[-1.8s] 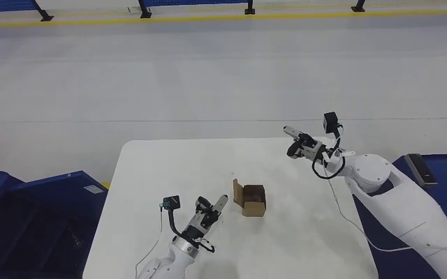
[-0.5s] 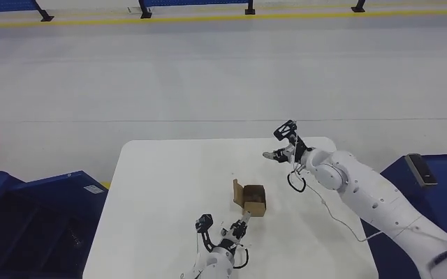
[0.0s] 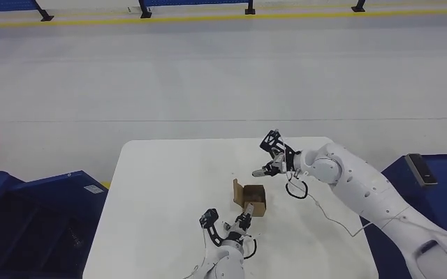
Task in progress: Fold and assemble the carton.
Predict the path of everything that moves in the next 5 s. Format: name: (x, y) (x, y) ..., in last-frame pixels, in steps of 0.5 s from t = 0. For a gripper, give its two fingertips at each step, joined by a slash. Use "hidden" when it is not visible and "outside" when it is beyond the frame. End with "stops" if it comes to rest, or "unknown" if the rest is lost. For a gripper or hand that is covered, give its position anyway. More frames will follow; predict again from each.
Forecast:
robot's left gripper: (232, 224)/(253, 203) (231, 220)/(255, 200) (229, 219)/(253, 199) (225, 217)/(251, 198) (222, 218)/(249, 199) (224, 207)/(246, 193) (197, 203)/(218, 183) (214, 210)/(240, 196) (220, 211)/(249, 199) stops
robot's right gripper: (252, 176)/(269, 152) (256, 171)/(275, 149) (252, 186)/(269, 160) (248, 192)/(264, 164) (247, 194)/(262, 166) (250, 183)/(266, 158) (272, 204)/(290, 180) (266, 204)/(284, 181) (260, 204)/(279, 180) (265, 197)/(282, 175) (257, 198)/(276, 176)

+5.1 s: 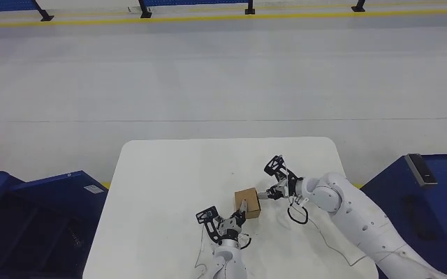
small brown cardboard carton: (247, 203) (247, 203) (247, 204) (247, 204) (247, 204) (245, 205) (244, 205) (244, 205) (242, 206) (226, 209) (226, 209)
robot's left gripper: (219, 212)/(247, 199) (219, 212)/(248, 199) (218, 213)/(247, 200) (219, 209)/(247, 197) (218, 208)/(243, 198) (218, 207)/(242, 198) (214, 209)/(252, 222) (223, 211)/(261, 230) (210, 212)/(250, 225) (205, 214)/(245, 224) (204, 215)/(244, 225)
robot's right gripper: (256, 198)/(275, 176) (255, 197)/(274, 175) (257, 197)/(276, 175) (254, 201)/(273, 178) (252, 204)/(272, 180) (250, 203)/(270, 179) (250, 194)/(269, 178) (254, 197)/(268, 183) (252, 201)/(253, 202) (233, 203)/(235, 206) (234, 190)/(234, 194)

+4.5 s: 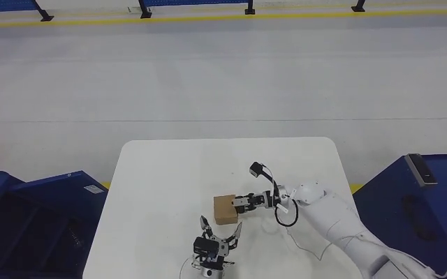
small brown cardboard carton: (226, 209) (226, 209) (226, 209) (226, 209) (227, 206) (233, 203) (243, 203) (246, 206) (230, 202) stops
robot's left gripper: (205, 214)/(245, 224) (204, 215)/(244, 225) (213, 217)/(250, 230) (210, 212)/(248, 218) (214, 209)/(249, 213) (218, 207)/(243, 209) (227, 203)/(251, 205) (236, 211)/(252, 209) (213, 209)/(236, 202) (205, 194)/(234, 200) (232, 191)/(233, 191)
robot's right gripper: (233, 203)/(235, 206) (234, 190)/(234, 194) (245, 177)/(246, 182) (245, 177)/(246, 182) (245, 177)/(246, 182) (245, 177)/(246, 182) (292, 152)/(268, 159) (286, 158)/(264, 170) (277, 158)/(260, 172) stops

